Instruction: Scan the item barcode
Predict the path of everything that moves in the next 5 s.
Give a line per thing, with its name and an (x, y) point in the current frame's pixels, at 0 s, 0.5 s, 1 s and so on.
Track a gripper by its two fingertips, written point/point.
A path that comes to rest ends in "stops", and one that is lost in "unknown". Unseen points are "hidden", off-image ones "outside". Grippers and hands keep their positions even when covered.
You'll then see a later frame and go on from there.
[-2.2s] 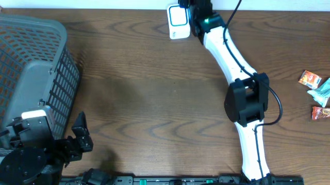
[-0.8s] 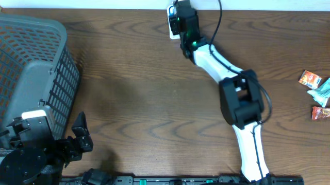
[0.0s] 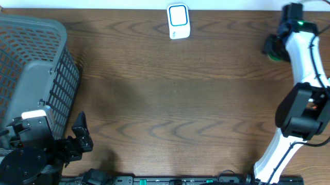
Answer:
white jar with green lid: (276, 53) (290, 76) (295, 87) stops
robot's right gripper: (269, 52)/(284, 57) (283, 80)/(299, 88) (295, 69)/(317, 83) (283, 21)/(309, 32) (275, 21)/(302, 30) (290, 29)/(326, 35) outside (329, 119)/outside (266, 98)/(308, 92) (245, 100)/(278, 96) (233, 105)/(261, 101)

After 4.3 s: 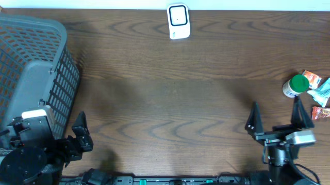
robot's left gripper: (43, 119)/(83, 113) (43, 119)/(83, 113) (43, 119)/(83, 113) (43, 119)/(83, 113) (43, 119)/(83, 113) (40, 128)/(76, 116) (62, 109)/(91, 99) (70, 110)/(95, 100) (70, 111)/(97, 102) (73, 110)/(101, 103) (75, 109)/(103, 103)
robot's right gripper: (256, 101)/(294, 96) (236, 102)/(266, 98) (232, 107)/(259, 103) stops

